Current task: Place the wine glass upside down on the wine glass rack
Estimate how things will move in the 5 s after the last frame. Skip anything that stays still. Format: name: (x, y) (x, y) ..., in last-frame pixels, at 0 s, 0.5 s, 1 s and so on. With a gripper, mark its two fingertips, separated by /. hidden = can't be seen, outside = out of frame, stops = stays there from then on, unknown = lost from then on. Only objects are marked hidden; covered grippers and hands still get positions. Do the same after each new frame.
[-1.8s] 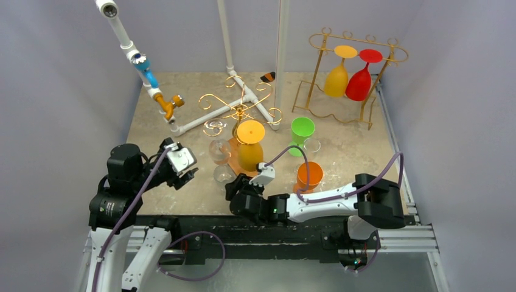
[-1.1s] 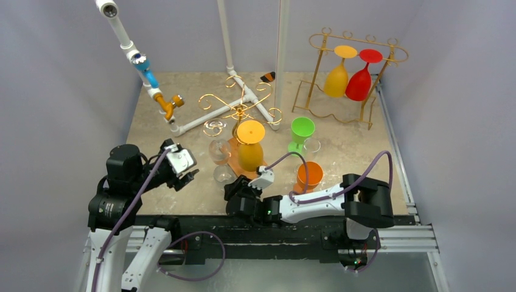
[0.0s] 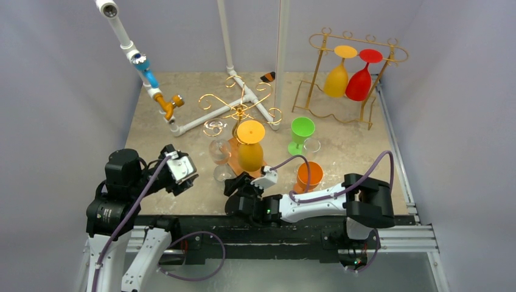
clear ribbed wine glass: (224, 174) (224, 174) (227, 179) (229, 183) (234, 193) (238, 205) (239, 191) (232, 173) (223, 170) (214, 167) (211, 151)
robot's left gripper: (188, 155)/(198, 173) (188, 155)/(198, 173) (188, 154)/(198, 173) (188, 154)/(198, 172) (188, 156)/(198, 174) (187, 156)/(198, 177) (190, 145)/(202, 168) (198, 149)/(207, 179) (204, 139)/(211, 167) (208, 148)/(209, 153) (204, 130)/(205, 134)
robot's right gripper: (227, 179)/(240, 185) (229, 173)/(240, 180) (235, 174)/(243, 179) (241, 185)/(247, 187) (245, 188)/(246, 188) (249, 202)/(250, 202) (254, 192)/(256, 191) (249, 166)/(250, 165) (239, 161)/(241, 160) (229, 165)/(231, 164) (223, 174)/(242, 158)

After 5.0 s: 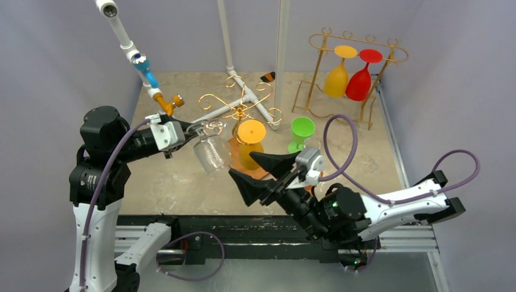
clear ribbed wine glass: (210, 150) (204, 148) (196, 152) (190, 155) (194, 156) (221, 145) (282, 118) (296, 112) (286, 113) (277, 115) (274, 115)
robot's left gripper: (202, 125)/(203, 129) (192, 116)/(194, 119) (182, 118)/(184, 122) (180, 126)/(182, 130) (181, 127)/(182, 130) (170, 105)/(188, 136) (180, 99)/(195, 127) (180, 102)/(193, 125) stops
robot's right gripper: (230, 170)/(250, 152) (211, 166)/(235, 137) (194, 178)/(215, 148) (188, 175)/(207, 146) (181, 176)/(194, 150) (212, 164)/(226, 142) (277, 129)/(297, 117) (290, 121)/(309, 112) (276, 122)/(293, 110) (269, 126)/(284, 113) (268, 128)/(282, 113)

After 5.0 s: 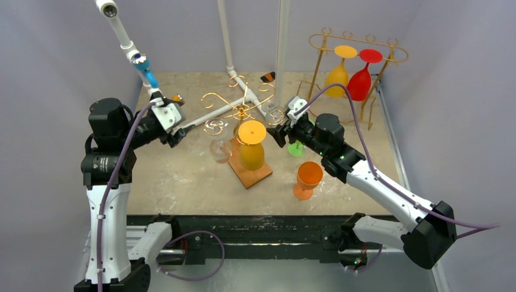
robot's right gripper: (268, 128)/(281, 113) (266, 134)/(279, 117) (267, 136)/(279, 119) (270, 138)/(283, 121) (272, 138)/(285, 122) (274, 135)/(288, 121) (274, 134)/(288, 120) (270, 131)/(284, 119) (267, 134)/(285, 118) (271, 135)/(290, 117) (284, 134)/(303, 112)

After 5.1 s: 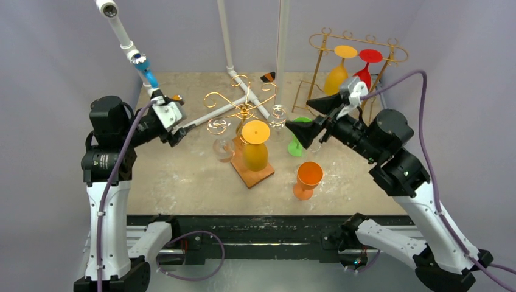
clear ribbed wine glass: (277, 120) (277, 120) (277, 120) (277, 120) (277, 120) (277, 120) (279, 118) (278, 119) (277, 119) (275, 120) (260, 132)
gold spiral glass rack with wooden base: (247, 131) (247, 131) (247, 131) (247, 131) (247, 131) (247, 131) (248, 131) (248, 131) (248, 131) (245, 129) (236, 128)
yellow-orange plastic wine glass: (256, 146) (256, 146) (256, 146) (256, 146) (256, 146) (256, 146) (257, 144) (255, 145) (255, 145) (250, 144) (227, 143)
clear smooth wine glass: (223, 143) (223, 143) (223, 143) (222, 143) (222, 143) (222, 144) (224, 141) (222, 140) (222, 140) (218, 137) (206, 127)
robot's left gripper: (182, 103)/(195, 123) (189, 98)/(202, 129) (192, 109)/(205, 137) (192, 97)/(201, 114) (199, 94)/(206, 109) (202, 94)/(208, 107) (207, 95)/(210, 105) (207, 94)/(211, 105) (206, 91)/(211, 105) (208, 90)/(212, 101) (205, 84)/(209, 93)
robot's right gripper: (286, 120)/(306, 100) (265, 92)/(286, 83) (267, 84)/(283, 78) (265, 90)/(278, 85) (272, 88)/(284, 84) (272, 88)/(280, 85) (276, 87)/(278, 87) (277, 88)/(279, 88) (277, 88)/(278, 88) (276, 89)/(278, 89) (272, 99)/(274, 99)

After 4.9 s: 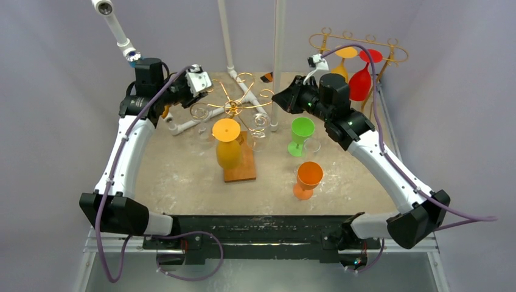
clear ribbed wine glass: (260, 131) (260, 134) (260, 133) (259, 132) (260, 133) (260, 133) (260, 133) (261, 133) (261, 135) (261, 139) (260, 143)
clear smooth wine glass: (206, 127) (207, 124) (207, 124) (206, 123) (208, 123) (209, 123) (209, 123) (209, 122) (211, 122) (213, 120) (215, 119)
robot's left gripper: (205, 84)/(209, 93) (210, 81)/(213, 90) (199, 62)/(210, 87) (194, 52)/(207, 80) (182, 43)/(199, 71) (173, 39)/(193, 70) (183, 83)/(198, 115) (190, 101)/(202, 130) (190, 90)/(204, 118) (190, 87)/(204, 112) (192, 87)/(206, 112)
robot's right gripper: (272, 99)/(274, 99) (276, 102)/(277, 102) (275, 102)/(277, 102) (272, 103)/(277, 103) (267, 107)/(279, 106) (272, 99)/(286, 99) (271, 94)/(278, 94) (274, 94)/(276, 94) (277, 97)/(279, 97) (281, 101)/(282, 101) (280, 104)/(282, 104)

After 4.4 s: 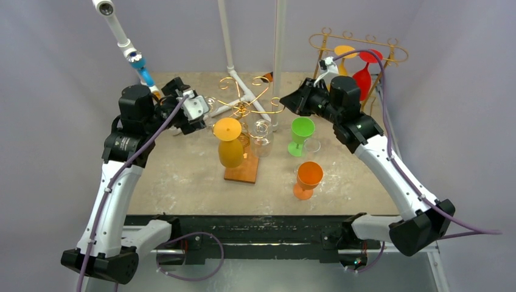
clear ribbed wine glass: (261, 139) (260, 143) (259, 147) (257, 149) (254, 150) (256, 151) stops
gold spiral glass rack with wooden base: (242, 131) (243, 132) (244, 134) (245, 135) (247, 136) (249, 136) stops
clear smooth wine glass: (213, 120) (214, 120) (216, 119) (216, 118) (217, 118) (220, 119) (220, 119) (220, 119) (220, 119) (222, 118) (224, 117)
robot's left gripper: (190, 87)/(204, 113) (192, 87)/(206, 112) (192, 85)/(206, 110) (191, 87)/(205, 112) (186, 102)/(199, 129) (190, 107)/(203, 135) (191, 120)/(204, 147) (200, 121)/(213, 150) (202, 117)/(217, 146) (204, 112)/(218, 140) (203, 110)/(217, 137)
robot's right gripper: (280, 101)/(282, 101) (280, 103)/(282, 104) (282, 109)/(284, 110) (282, 115)/(290, 117) (281, 113)/(298, 115) (283, 101)/(300, 103) (276, 93)/(288, 95) (283, 92)/(284, 93) (283, 92)/(284, 93) (285, 94)/(286, 94) (288, 96)/(289, 96)

